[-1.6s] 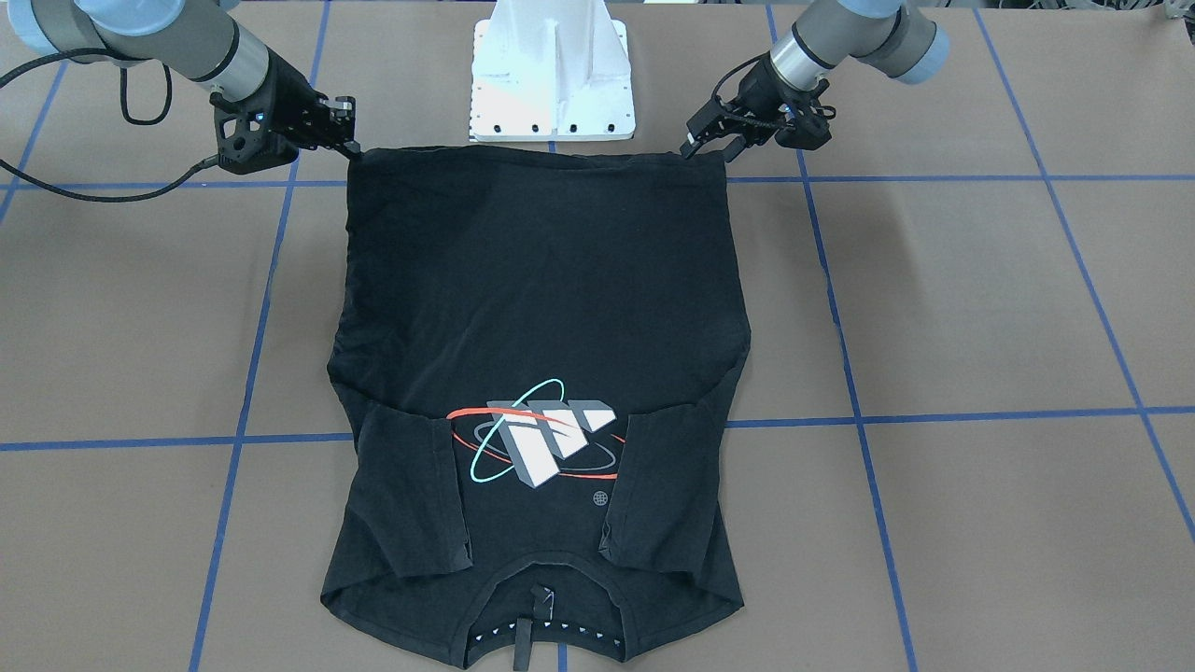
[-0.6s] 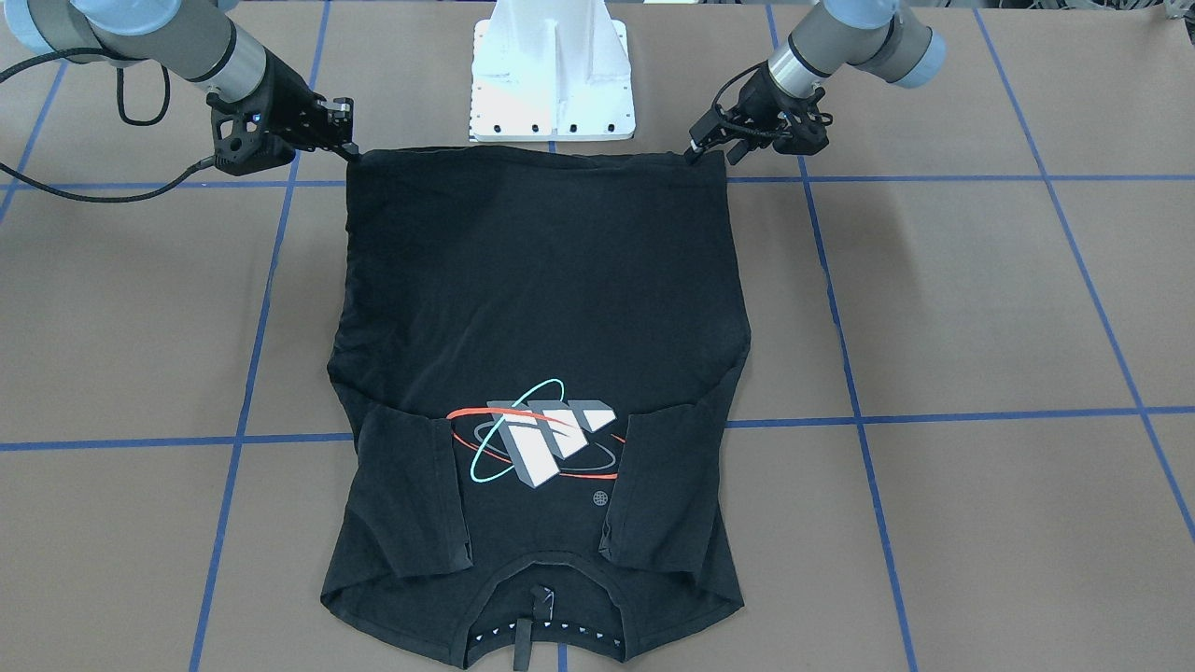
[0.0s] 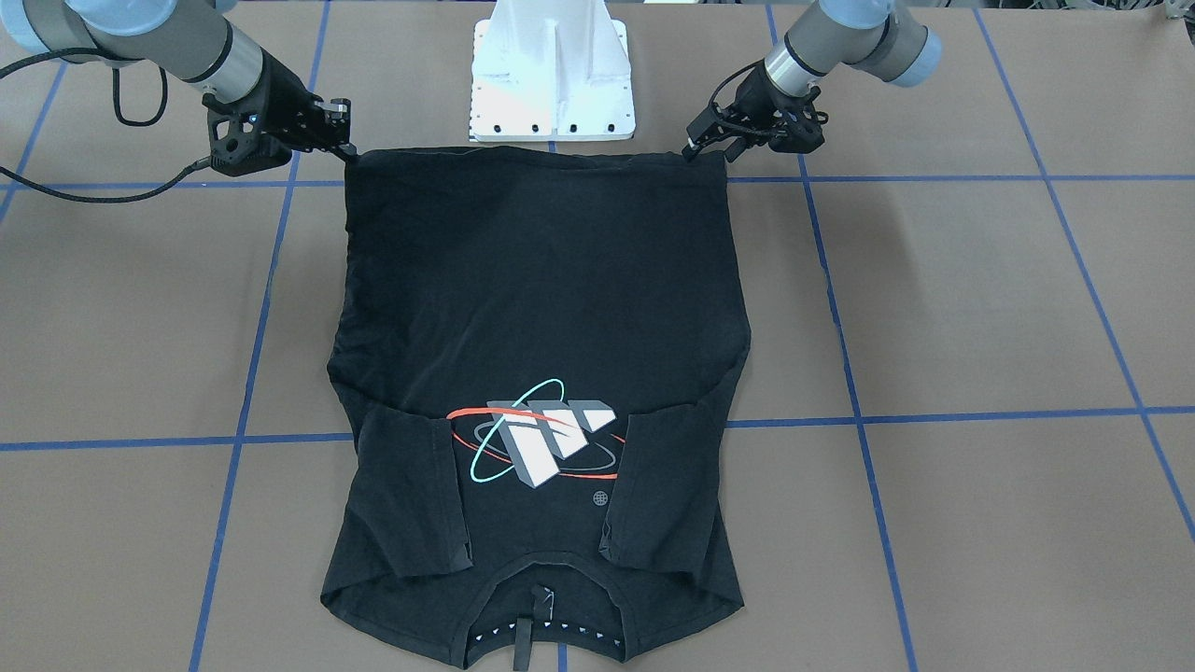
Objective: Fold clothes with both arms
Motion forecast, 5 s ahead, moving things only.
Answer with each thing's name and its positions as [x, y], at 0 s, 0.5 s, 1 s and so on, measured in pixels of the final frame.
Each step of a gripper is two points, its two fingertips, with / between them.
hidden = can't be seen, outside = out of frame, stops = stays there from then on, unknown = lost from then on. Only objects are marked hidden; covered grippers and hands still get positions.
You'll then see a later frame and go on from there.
black T-shirt: [538, 396] [538, 396] [538, 396] [540, 387] [543, 378] [545, 369] [546, 319] [547, 264] [547, 248] [547, 257] [552, 305]
robot's left gripper: [723, 160]/[684, 159] [718, 161]/[682, 160] [710, 161]/[683, 160] [698, 163]/[696, 163] [696, 157]/[696, 157] [705, 102]/[704, 102] [698, 55]/[698, 54] outside [705, 0]/outside [723, 53]/[723, 53] [735, 122]/[734, 122]
robot's right gripper: [354, 157]/[353, 157] [351, 156]/[350, 156] [350, 157]/[350, 157] [350, 157]/[350, 157] [350, 157]/[350, 157] [345, 139]/[345, 139] [323, 63]/[323, 63] [301, 26]/[301, 26] [303, 46]/[303, 46] [311, 127]/[311, 127] [324, 208]/[324, 208]

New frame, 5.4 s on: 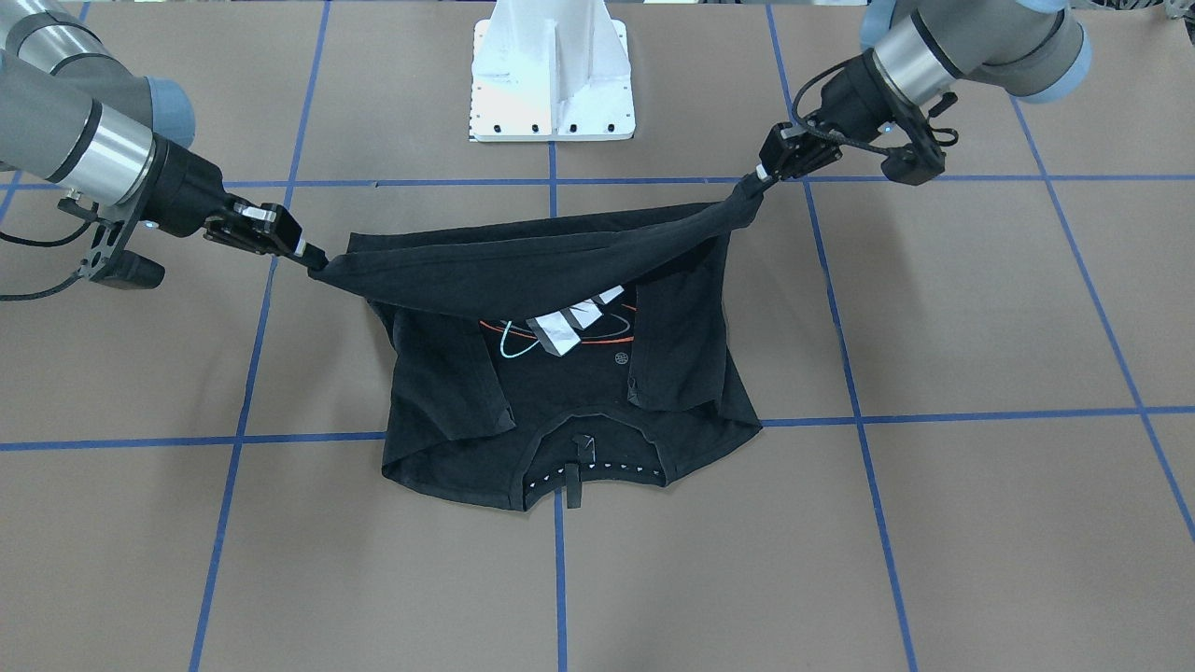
robot's left gripper: [745, 191]/[744, 191] [770, 243]/[770, 243] [773, 325]/[773, 325] [790, 352]/[789, 352] [804, 365]/[804, 366] [795, 376]/[795, 376] [789, 381]/[789, 381] [792, 387]/[791, 387] [799, 392]/[796, 393] [818, 389]/[788, 400] [824, 378]/[782, 392]
robot's right gripper: [322, 259]/[322, 259] [317, 322]/[317, 322] [308, 380]/[308, 379] [309, 405]/[308, 405] [306, 429]/[305, 429] [314, 441]/[313, 440] [323, 440]/[322, 440] [324, 441]/[323, 441] [323, 441]/[323, 441] [336, 444]/[305, 432] [358, 402]/[310, 388]

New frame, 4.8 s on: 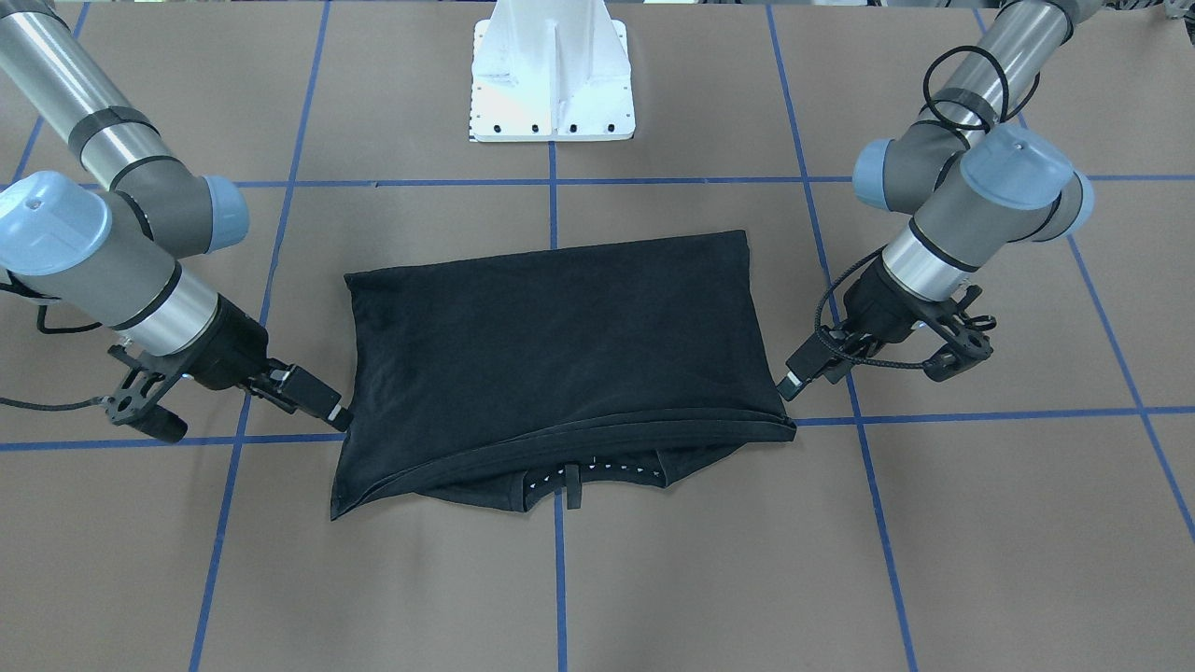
black T-shirt: [558, 366] [558, 366] [558, 366] [558, 366] [558, 365] [560, 352] [561, 339] [562, 326] [551, 294] [541, 267] [541, 267]
robot's left gripper: [826, 381]/[784, 396] [819, 367]/[776, 380] [814, 356]/[770, 368] [812, 353]/[768, 364] [812, 352]/[768, 363] [815, 352]/[771, 363] [816, 352]/[772, 364] [817, 352]/[773, 363] [817, 351]/[773, 362] [806, 342]/[761, 351] [773, 272]/[727, 274]
robot's right gripper: [347, 426]/[300, 410] [362, 349]/[315, 339] [376, 302]/[329, 296] [378, 288]/[331, 281] [383, 284]/[339, 278] [381, 285]/[352, 281] [374, 273]/[372, 273] [408, 186]/[406, 186] [441, 85]/[439, 85] [458, 71]/[432, 80] [452, 136]/[407, 153]

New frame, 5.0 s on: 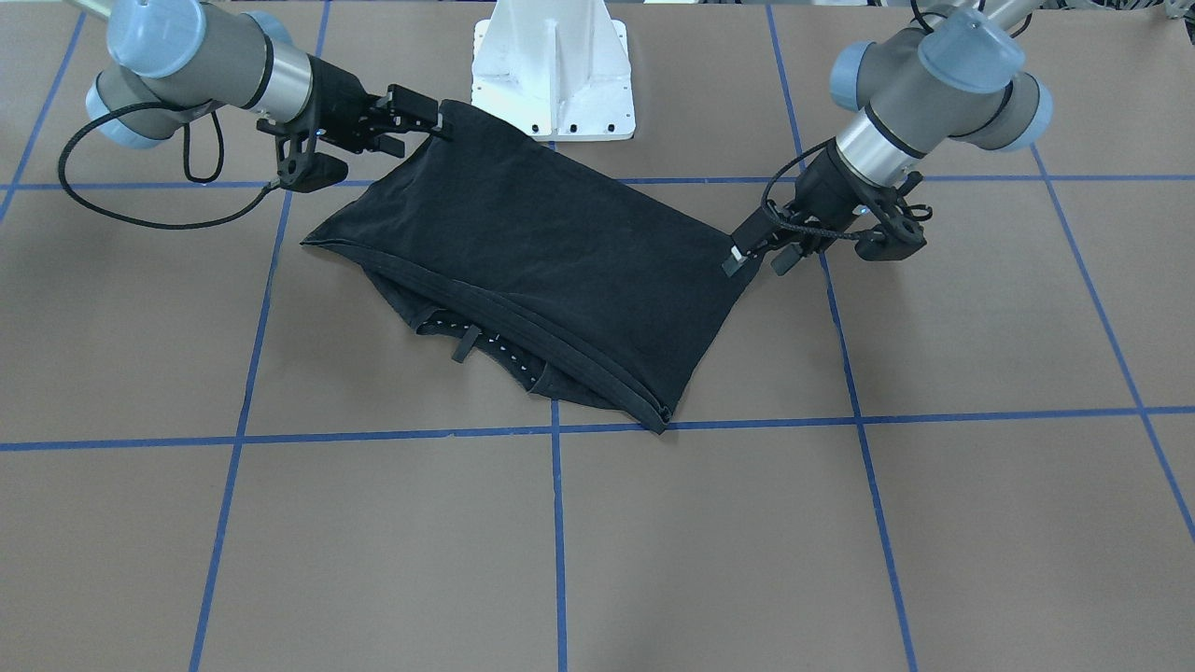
black T-shirt: [541, 267] [541, 267] [541, 267] [541, 267] [541, 267] [541, 267] [541, 267] [554, 283] [570, 305] [580, 356] [590, 381]
robot's left gripper: [773, 276]/[727, 278] [780, 246]/[738, 253] [774, 238]/[731, 246] [760, 243]/[717, 252] [758, 250]/[716, 260] [751, 254]/[720, 262] [734, 256]/[729, 257] [752, 273]/[751, 273] [764, 355]/[763, 356] [758, 443]/[757, 444] [743, 518]/[742, 519]
robot's right gripper: [453, 132]/[408, 148] [445, 180]/[400, 195] [453, 187]/[409, 201] [456, 185]/[412, 200] [456, 185]/[412, 200] [456, 185]/[412, 200] [455, 186]/[411, 201] [452, 189]/[408, 204] [444, 198]/[400, 211] [433, 209]/[390, 220] [421, 219]/[378, 229]

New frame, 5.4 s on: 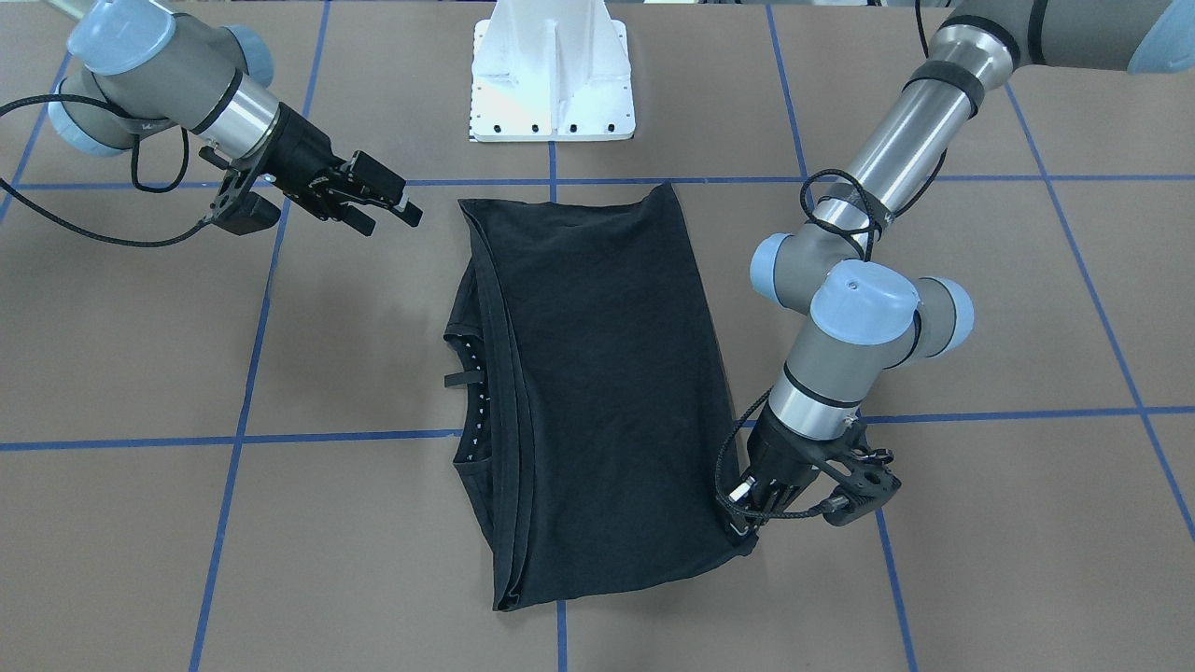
robot's left gripper: [738, 543]/[737, 543] [749, 548]/[733, 555] [788, 537]/[732, 557] [808, 493]/[754, 505] [831, 449]/[780, 456] [837, 437]/[787, 443] stops
robot's right gripper: [419, 221]/[376, 231] [414, 225]/[371, 234] [408, 232]/[362, 246] [436, 248]/[380, 265] [486, 246]/[424, 262] [499, 240]/[440, 256] [493, 245]/[435, 259] [488, 248]/[429, 263] [481, 254]/[421, 268] stops

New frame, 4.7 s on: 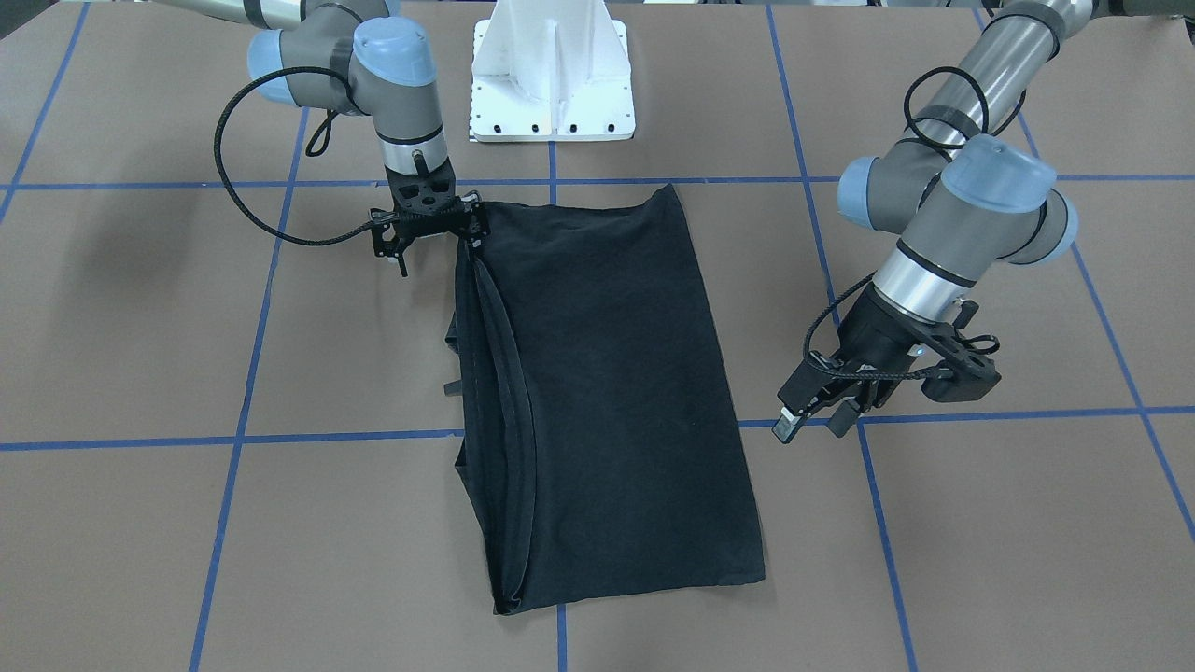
robot's right gripper: [469, 260]/[408, 274] [481, 255]/[420, 270] [497, 261]/[437, 276] [494, 278]/[433, 292] [481, 290]/[420, 303] [466, 299]/[404, 313] [477, 291]/[415, 307] [493, 280]/[432, 297] [492, 278]/[431, 295] [483, 287]/[422, 303] [474, 293]/[413, 308]

